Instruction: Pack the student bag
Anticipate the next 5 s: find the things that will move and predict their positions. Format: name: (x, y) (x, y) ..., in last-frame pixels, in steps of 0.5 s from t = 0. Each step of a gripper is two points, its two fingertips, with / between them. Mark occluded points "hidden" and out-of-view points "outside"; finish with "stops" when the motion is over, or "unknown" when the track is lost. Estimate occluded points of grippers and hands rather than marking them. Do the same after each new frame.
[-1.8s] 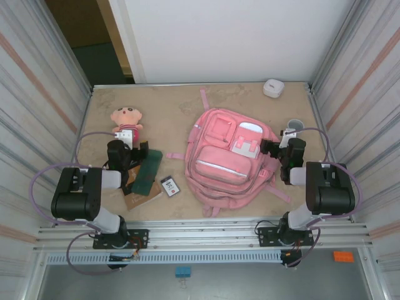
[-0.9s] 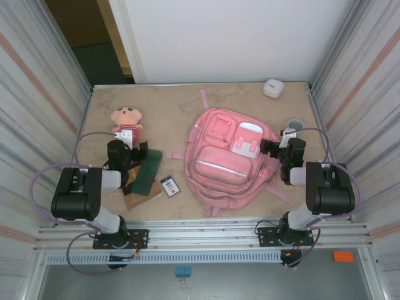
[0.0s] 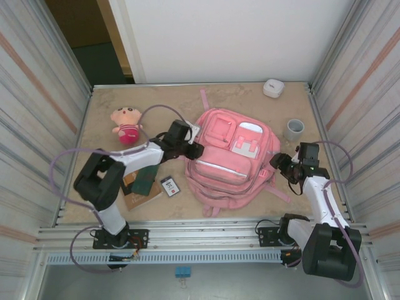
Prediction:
pink backpack: (231, 158) (227, 160) (212, 159) (212, 159) (211, 157) (205, 156) (200, 157) (199, 157) (198, 157) (199, 154) (199, 152)
robot's left gripper: (195, 146)/(202, 149) (193, 157)/(199, 159) (180, 157)/(190, 162) (203, 169)/(207, 184) (215, 168)/(217, 181) (202, 162)/(202, 163) (187, 153)/(187, 154) (185, 151)/(185, 152) (185, 148)/(185, 149) (189, 146)/(189, 146) (193, 144)/(193, 145)
robot's right gripper: (274, 161)/(284, 170) (253, 161)/(262, 166) (240, 143)/(252, 148) (255, 162)/(267, 170) (262, 168)/(274, 176) (254, 165)/(270, 168) (238, 167)/(248, 162) (235, 169)/(242, 165) (235, 168)/(238, 167) (234, 170)/(234, 170) (226, 172)/(227, 172)

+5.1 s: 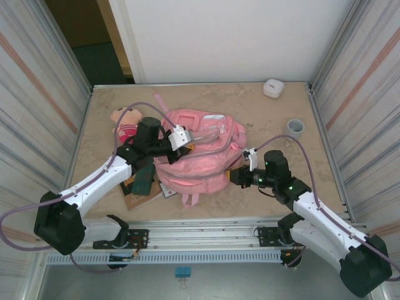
robot's left gripper: (193, 144)/(193, 144) (194, 143)/(194, 144) (194, 142)/(195, 143) (201, 141)/(201, 141) (209, 142)/(209, 142) (205, 142)/(205, 143) (206, 140)/(209, 147) (191, 162)/(198, 168) (194, 176)/(203, 181) (199, 178)/(199, 178) (200, 175)/(200, 175)
robot's right gripper: (226, 172)/(228, 171) (227, 169)/(231, 167) (226, 171)/(228, 170) (220, 175)/(221, 174) (203, 176)/(205, 175) (215, 160)/(225, 164) (218, 156)/(219, 157) (214, 153)/(215, 154) (210, 151)/(211, 152) stops

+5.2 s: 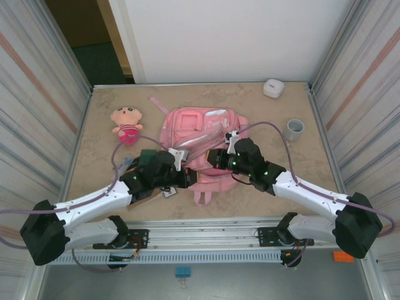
pink backpack: (204, 149) (203, 151) (205, 156) (206, 157) (208, 157) (208, 156) (209, 157) (214, 161) (219, 163) (216, 155) (216, 143)
robot's left gripper: (198, 175)/(198, 175) (194, 180)/(194, 180) (178, 177)/(178, 177) (176, 173)/(185, 179) (181, 181)/(190, 186) (194, 186)/(199, 191) (193, 184)/(193, 184) (174, 172)/(174, 172) (174, 152)/(177, 153) (160, 148)/(173, 150) (151, 159)/(166, 158)
robot's right gripper: (206, 153)/(207, 153) (207, 159)/(208, 159) (210, 160)/(211, 160) (217, 154)/(218, 154) (219, 151)/(220, 151) (219, 151)/(220, 151) (219, 150)/(220, 150) (224, 142)/(225, 142) (232, 130)/(232, 130) (231, 130)/(231, 130) (239, 165)/(251, 170)

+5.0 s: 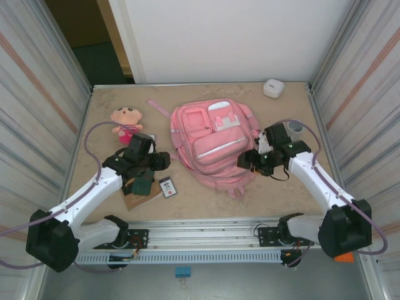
dark green pencil case: (144, 172) (144, 172) (145, 172) (162, 167) (164, 166) (164, 166) (164, 166) (164, 166) (164, 164) (167, 162) (172, 159)
robot's left gripper: (151, 159)/(166, 158) (129, 167)/(151, 162) (133, 173)/(150, 164) (152, 171)/(166, 162) (129, 167)/(141, 155) (123, 162)/(138, 151) (112, 159)/(128, 148) (116, 179)/(130, 166) (118, 189)/(132, 175) (123, 188)/(135, 174) (124, 188)/(136, 174)
robot's right gripper: (238, 164)/(251, 169) (244, 159)/(260, 161) (211, 162)/(224, 161) (194, 157)/(206, 155) (157, 164)/(167, 162) (152, 168)/(162, 167) (145, 169)/(155, 167) (142, 179)/(153, 175) (144, 177)/(154, 173) (157, 171)/(168, 167) (155, 177)/(166, 172)

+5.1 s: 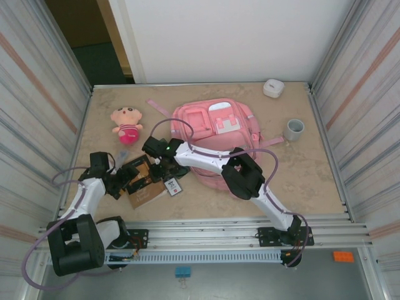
brown and black book: (143, 181) (145, 178) (146, 174) (148, 170) (154, 156) (191, 149) (202, 149) (207, 147) (211, 150) (204, 166) (201, 174)
clear plastic case: (119, 161) (125, 157) (131, 152) (138, 148) (143, 146) (143, 146) (143, 146) (143, 146) (143, 146) hidden hidden
robot's left gripper: (124, 189)/(136, 174) (131, 188)/(143, 176) (139, 177)/(147, 167) (139, 174)/(141, 172) (147, 161)/(149, 161) (181, 155)/(182, 157) (191, 154)/(191, 157) (194, 151)/(195, 154) (179, 143)/(187, 158) (177, 152)/(182, 176) (181, 166)/(182, 183)
robot's right gripper: (155, 178)/(165, 173) (159, 175)/(163, 173) (160, 173)/(164, 172) (159, 176)/(166, 174) (167, 158)/(174, 155) (207, 151)/(218, 144) (214, 160)/(223, 151) (215, 165)/(217, 158) (222, 161)/(224, 159) (223, 181)/(224, 178) (218, 177)/(218, 174)

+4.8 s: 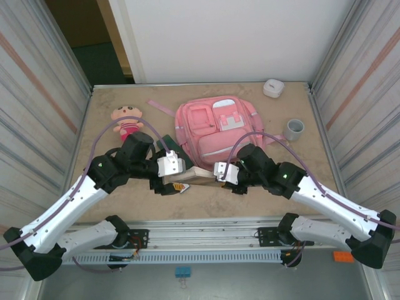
brown and black book: (197, 177) (208, 169) (200, 149) (202, 143) (202, 141) (208, 147) (211, 153) (222, 151) (249, 143) (267, 139) (271, 144)
robot's left gripper: (180, 162)/(182, 185) (184, 173)/(184, 175) (177, 158)/(178, 161) (181, 154)/(182, 156) (180, 150)/(181, 152) (183, 157)/(184, 161) (186, 159)/(186, 163) (184, 149)/(187, 159) (202, 140)/(212, 159) (221, 142)/(228, 160) (224, 154)/(226, 158)
robot's right gripper: (220, 180)/(221, 176) (220, 168)/(223, 157) (232, 162)/(243, 146) (231, 161)/(241, 146) (243, 166)/(256, 150) (230, 161)/(237, 145) (227, 169)/(228, 154) (229, 158)/(230, 155) (267, 132)/(270, 132) (274, 143)/(276, 144) (278, 147)/(280, 149)

